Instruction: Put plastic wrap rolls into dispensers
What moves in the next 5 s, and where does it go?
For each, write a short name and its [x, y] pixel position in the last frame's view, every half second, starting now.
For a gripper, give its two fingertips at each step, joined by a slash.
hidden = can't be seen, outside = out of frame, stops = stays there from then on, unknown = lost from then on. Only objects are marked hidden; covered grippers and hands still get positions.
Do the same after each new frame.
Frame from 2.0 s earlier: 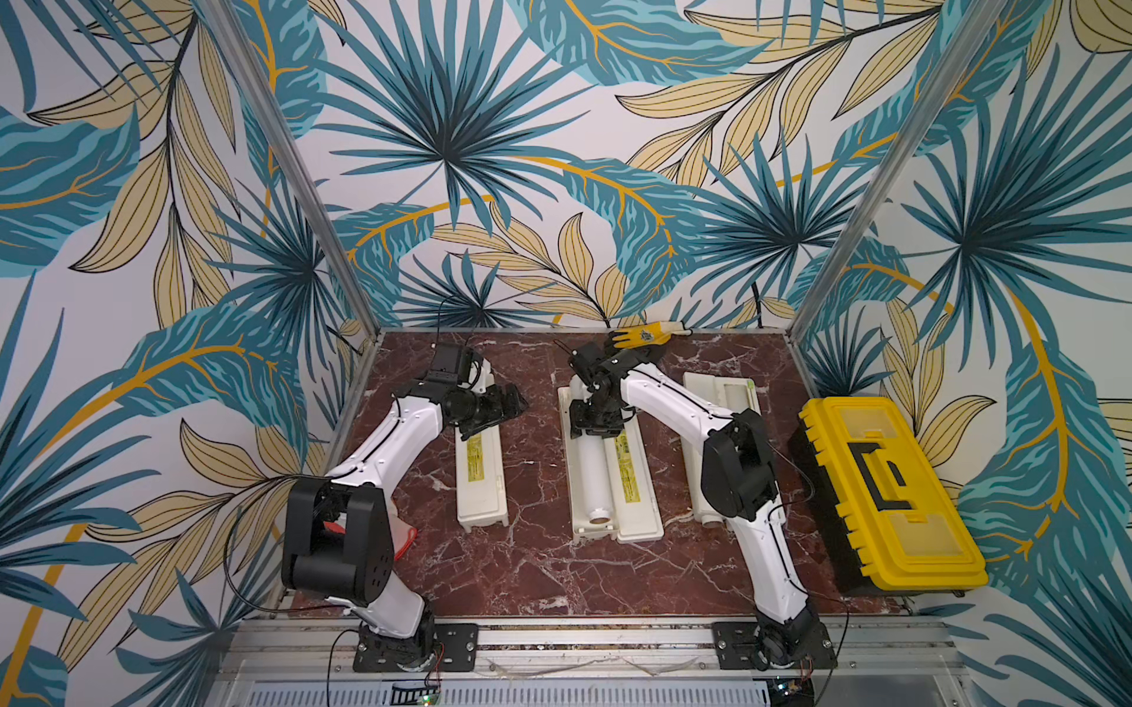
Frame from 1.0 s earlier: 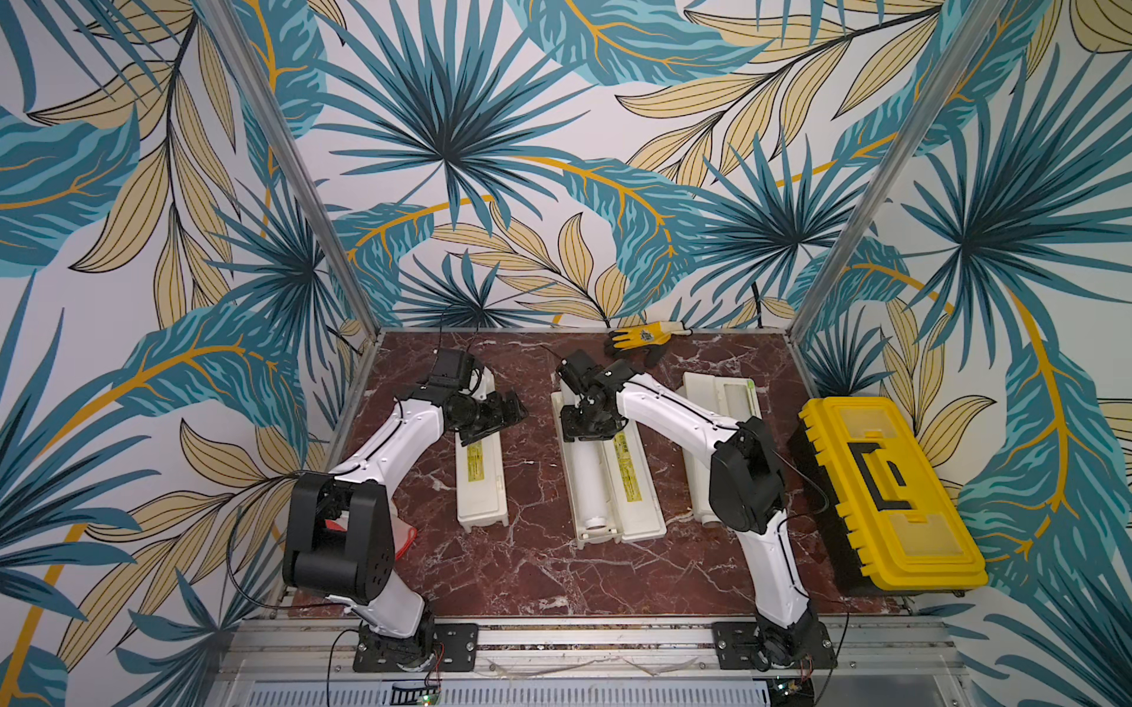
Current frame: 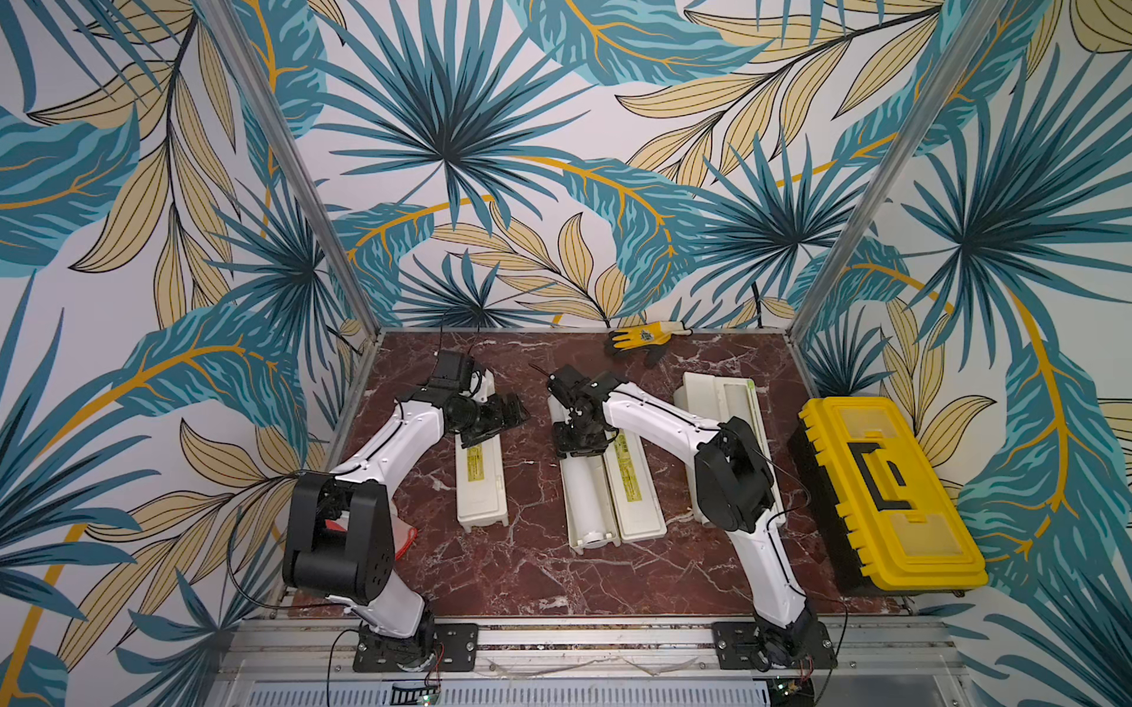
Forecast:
robot's right gripper: [558, 457]/[581, 455] [563, 453]/[586, 451] [568, 446]/[592, 443] [573, 456]/[597, 454] [568, 464]/[600, 462] [560, 438]/[604, 436] [624, 415]/[667, 416] [622, 440]/[663, 440] [621, 450]/[661, 450] [627, 448]/[663, 448] [591, 434]/[629, 431]

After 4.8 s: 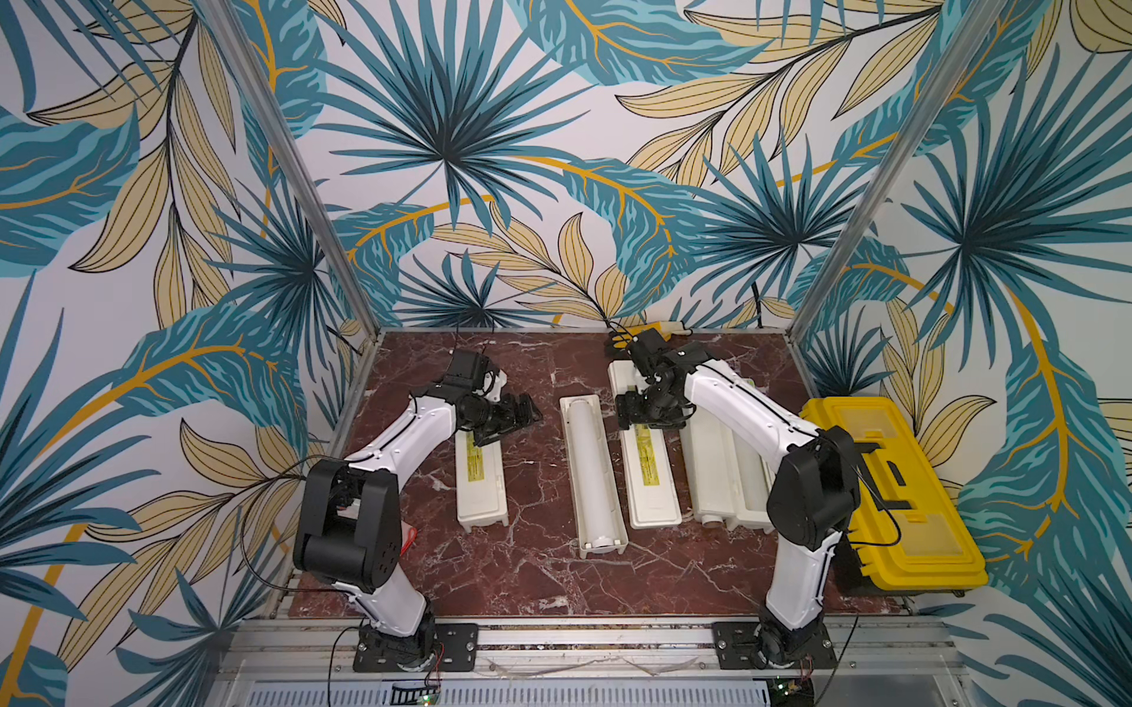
dispenser lid with yellow label: [644, 444] [611, 454] [594, 462] [594, 466] [599, 468] [599, 470] [597, 472] stops
robot's left gripper: [509, 433]/[543, 418] [505, 425]/[538, 410] [497, 426]/[530, 411] [498, 426]/[530, 411] [498, 426]/[530, 411] [498, 426]/[530, 411] [498, 426]/[530, 411] [498, 426]/[530, 411] [501, 429]/[533, 414] [520, 438]/[552, 424] [532, 451]/[561, 438]
robot's right gripper: [619, 427]/[657, 427] [576, 442]/[614, 439] [568, 445]/[606, 443] [567, 450]/[607, 447] [574, 451]/[612, 445] [573, 453]/[612, 448] [568, 454]/[612, 449] [567, 454]/[611, 450] [566, 448]/[610, 444] [572, 439]/[616, 432] [568, 452]/[610, 444]

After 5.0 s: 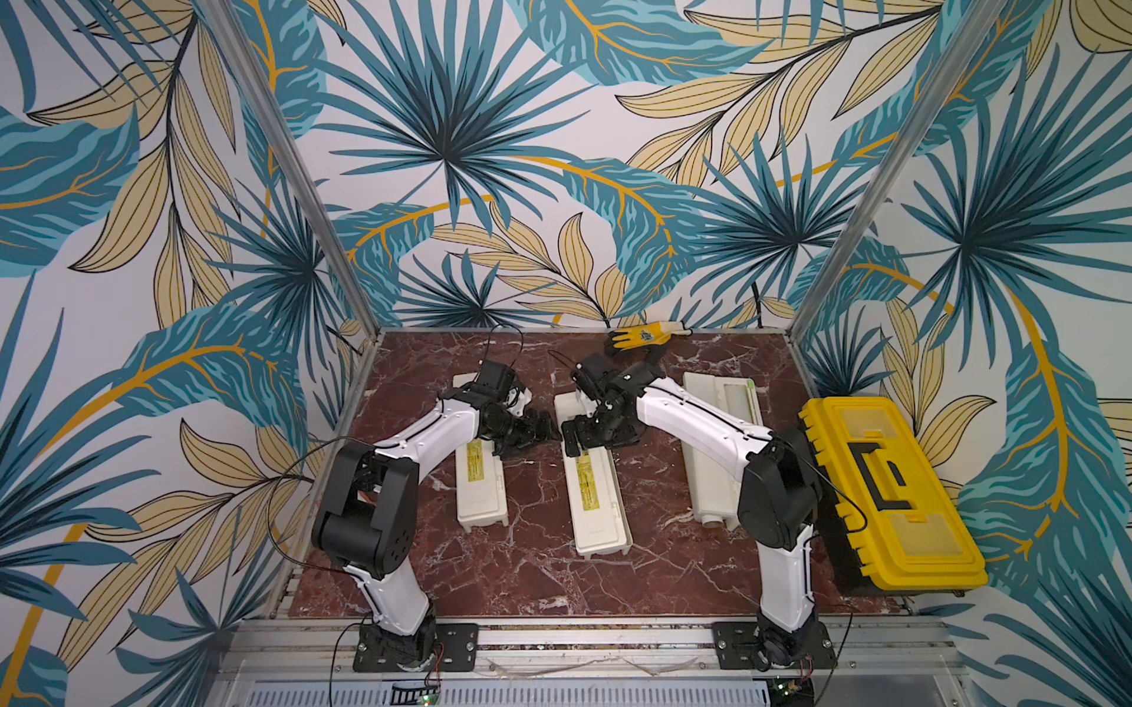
cream dispenser base: [592, 477] [592, 476] [601, 478] [606, 479] [609, 479] [613, 479] [614, 473] stops
dispenser lid with yellow label: [589, 472] [590, 470] [599, 473] [606, 474] [609, 474] [613, 474] [614, 468] stops
robot's left gripper: [532, 451]/[561, 438] [556, 458]/[571, 452] [580, 461]/[588, 456] [585, 461]/[591, 457] [587, 463]/[592, 460] [595, 469]/[598, 467] [593, 472]/[600, 468] [592, 463]/[602, 457] [585, 459]/[601, 452] [547, 425]/[569, 416] [537, 425]/[562, 415]
robot's right gripper: [568, 452]/[610, 444] [599, 457]/[636, 458] [599, 494]/[624, 500] [608, 494]/[627, 504] [616, 489]/[627, 497] [614, 477]/[636, 490] [610, 454]/[632, 466] [612, 430]/[641, 438] [616, 431]/[660, 432] [592, 458]/[638, 450] [591, 463]/[635, 454]

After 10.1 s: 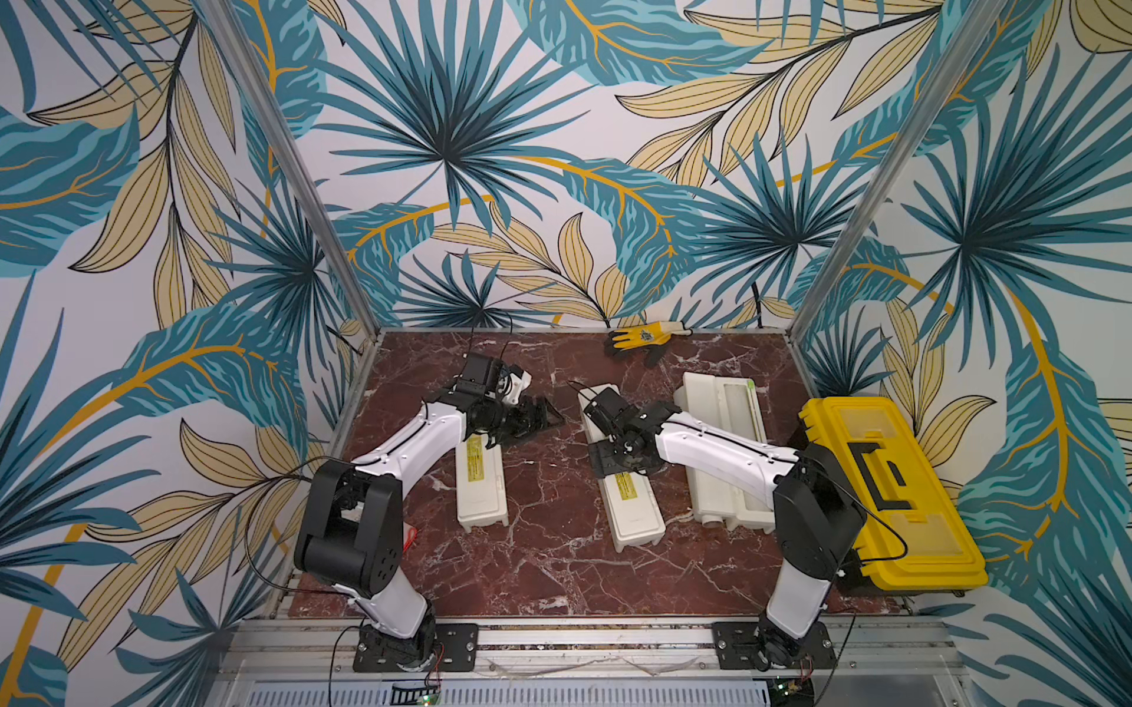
robot's left gripper: [539, 434]/[565, 422] [541, 437]/[567, 424] [545, 441]/[571, 428] [553, 452]/[581, 439] [558, 461]/[587, 448] [561, 470]/[589, 456] [570, 468]/[597, 454] [574, 467]/[601, 451] [568, 452]/[596, 437] [588, 453]/[616, 442] [596, 479]/[618, 470]
robot's right gripper: [600, 466]/[640, 457] [602, 467]/[642, 457] [605, 476]/[649, 465] [606, 480]/[650, 469] [608, 481]/[653, 472] [620, 477]/[664, 471] [629, 474]/[662, 483] [632, 499]/[650, 509] stops

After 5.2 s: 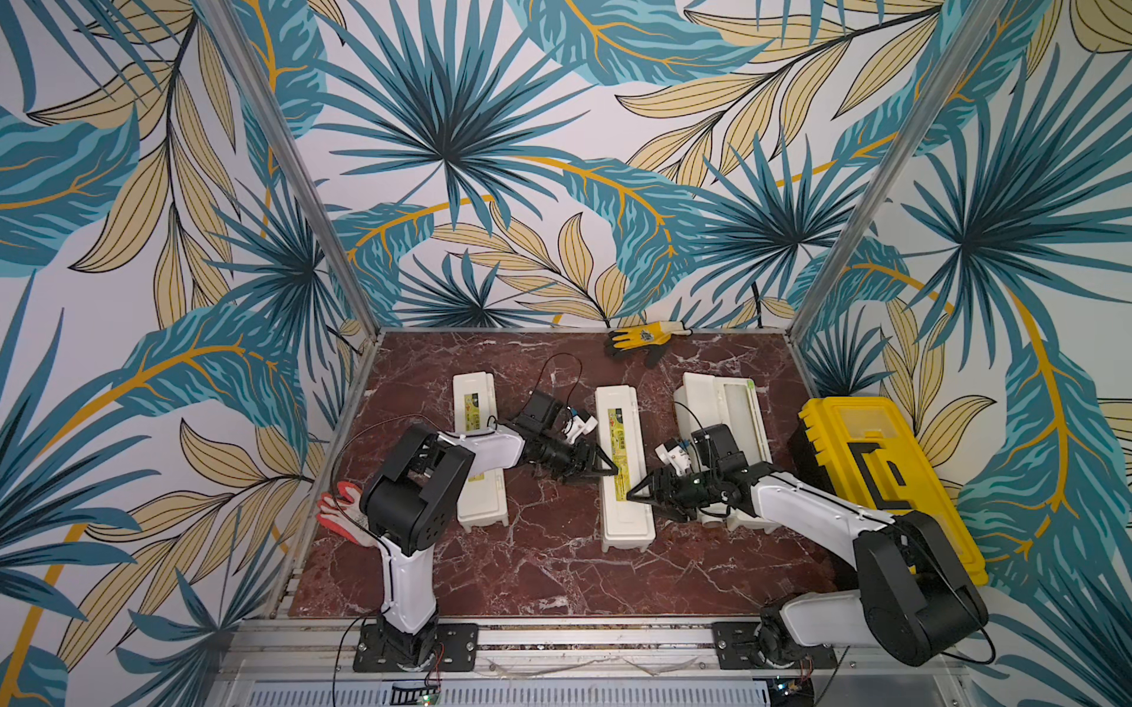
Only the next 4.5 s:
robot's left gripper: [599, 482]/[616, 475] [592, 489]/[614, 480] [587, 489]/[614, 481] [594, 499]/[620, 492] [597, 509]/[613, 504] [595, 514]/[613, 508] [595, 519]/[612, 513] [600, 509]/[621, 505] [593, 495]/[618, 492] [593, 439]/[617, 432]
robot's right gripper: [629, 499]/[644, 511] [624, 498]/[647, 513] [629, 493]/[651, 505] [626, 500]/[644, 509] [622, 501]/[642, 511] [619, 499]/[641, 511] [618, 497]/[641, 512] [630, 446]/[657, 463] [622, 427]/[638, 439] [620, 425]/[633, 434]

